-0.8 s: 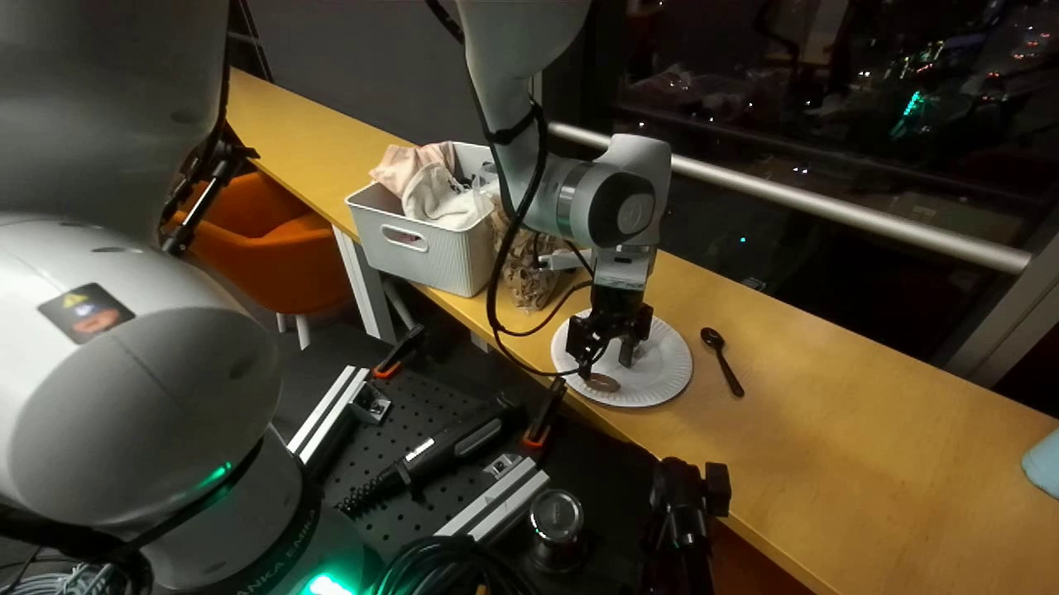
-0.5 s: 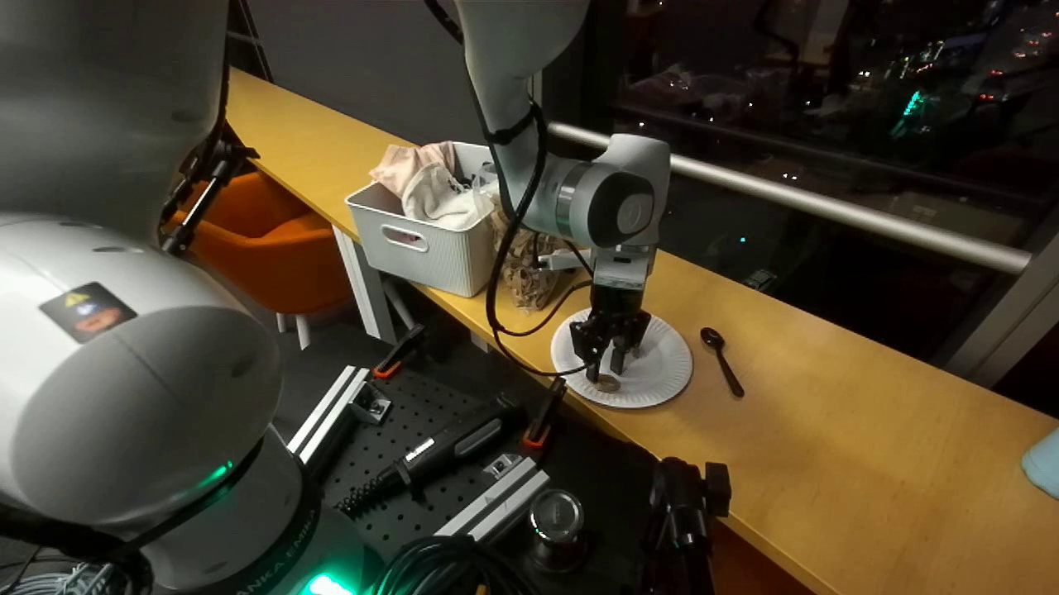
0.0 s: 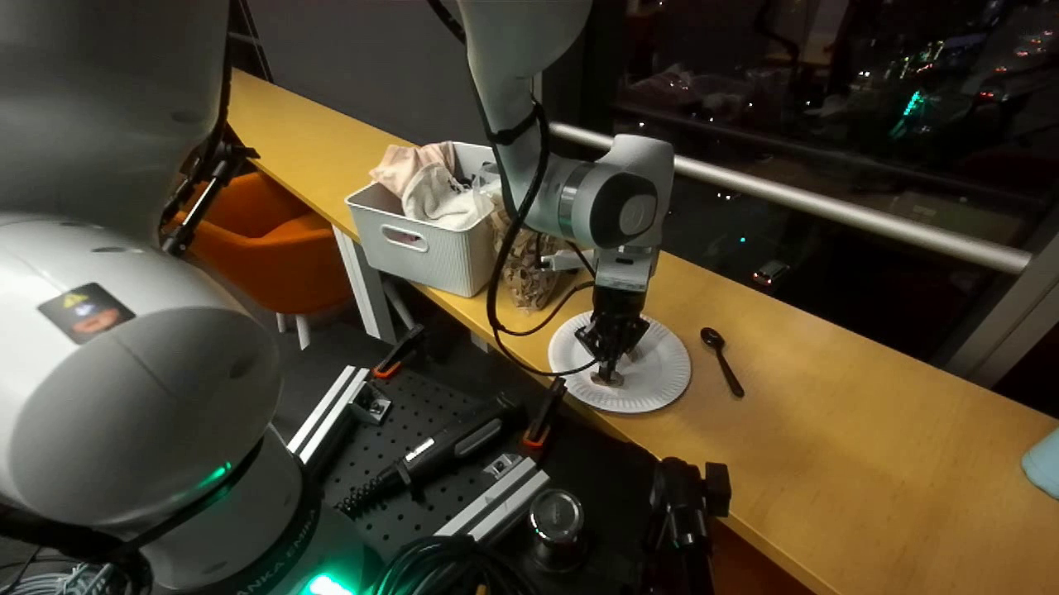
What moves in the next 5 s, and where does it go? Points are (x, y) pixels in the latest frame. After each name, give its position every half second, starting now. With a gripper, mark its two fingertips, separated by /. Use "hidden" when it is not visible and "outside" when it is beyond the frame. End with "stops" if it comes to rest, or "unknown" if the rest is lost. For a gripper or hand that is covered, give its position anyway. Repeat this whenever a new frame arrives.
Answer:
small brown food piece: (607, 378) (627, 354) (636, 342) (634, 340) (630, 340) (626, 344) (630, 345) (635, 312) (614, 270) (555, 215) (497, 160)
gripper: (606, 377)/(607, 377) (617, 362)/(618, 362) (631, 342)/(631, 341) (639, 336)/(640, 335) (620, 339)/(623, 337) (605, 350)/(632, 338) (616, 349)/(625, 345) (625, 333)/(627, 332) (633, 260)/(634, 259) (645, 158)/(646, 156) (500, 137)/(501, 136)

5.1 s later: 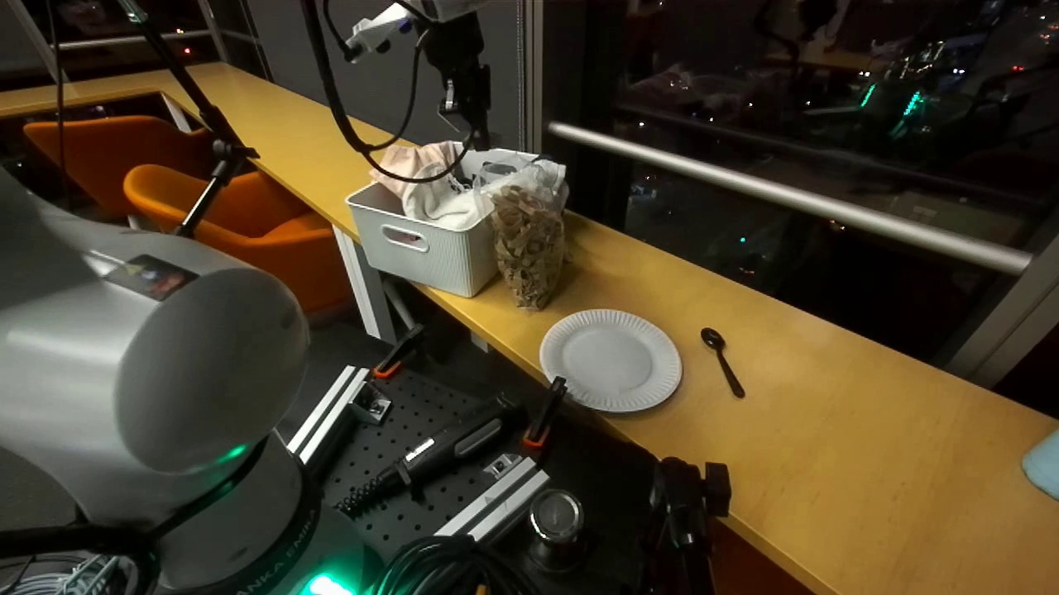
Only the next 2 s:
small brown food piece: (482, 145) (504, 151) (527, 156) (518, 146) (517, 163)
gripper: (486, 147)/(487, 146) (540, 158)/(540, 157) (539, 165)/(539, 164) (525, 151)/(525, 150) (519, 165)/(520, 163)

